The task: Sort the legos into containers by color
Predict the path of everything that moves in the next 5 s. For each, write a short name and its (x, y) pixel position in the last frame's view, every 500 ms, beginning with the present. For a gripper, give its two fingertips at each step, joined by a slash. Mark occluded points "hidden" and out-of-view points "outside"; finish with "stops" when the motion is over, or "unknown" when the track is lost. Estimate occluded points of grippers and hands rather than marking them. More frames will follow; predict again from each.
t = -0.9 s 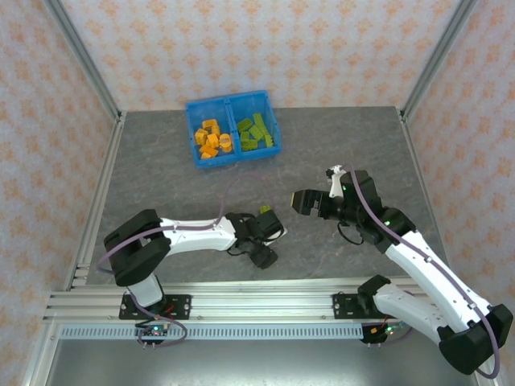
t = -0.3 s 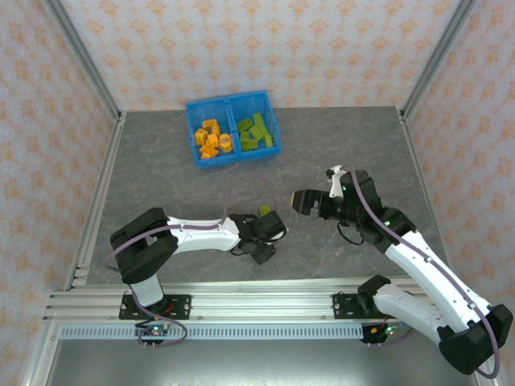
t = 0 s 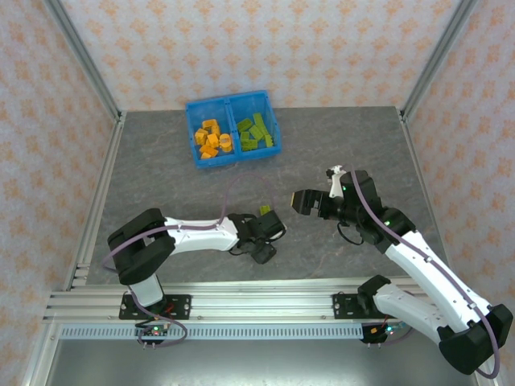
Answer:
robot's left gripper: (258, 242)/(268, 253) (255, 248)/(262, 254) (246, 225)/(254, 229) (213, 129)/(221, 128) (206, 121)/(218, 117) (201, 129)/(217, 125) (224, 193)/(250, 207) (226, 224)/(250, 243) (219, 233)/(243, 250) (214, 226)/(239, 243) (199, 217)/(227, 229)
robot's right gripper: (295, 198)/(319, 201) (295, 198)/(320, 201) (290, 208)/(313, 209) (290, 206)/(312, 207) (295, 203)/(317, 205) (286, 199)/(309, 203) (259, 204)/(280, 202) (261, 215)/(274, 213) (264, 218)/(273, 216) (250, 168)/(259, 167) (249, 128)/(257, 128)

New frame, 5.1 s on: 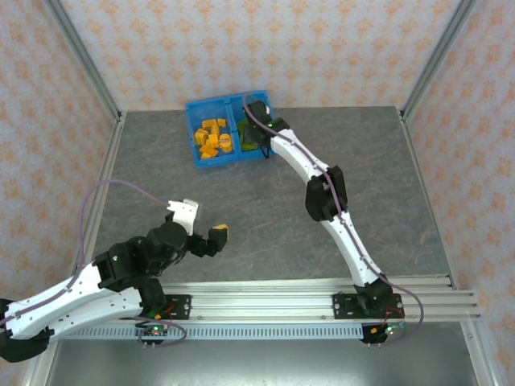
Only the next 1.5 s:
robot's left gripper: (196, 215)/(225, 226) (151, 204)/(186, 200) (131, 202)/(162, 193) (146, 186)/(175, 180)
robot's right gripper: (249, 135)/(259, 136) (252, 130)/(267, 131) (333, 175)/(364, 181) (363, 182)/(389, 192)

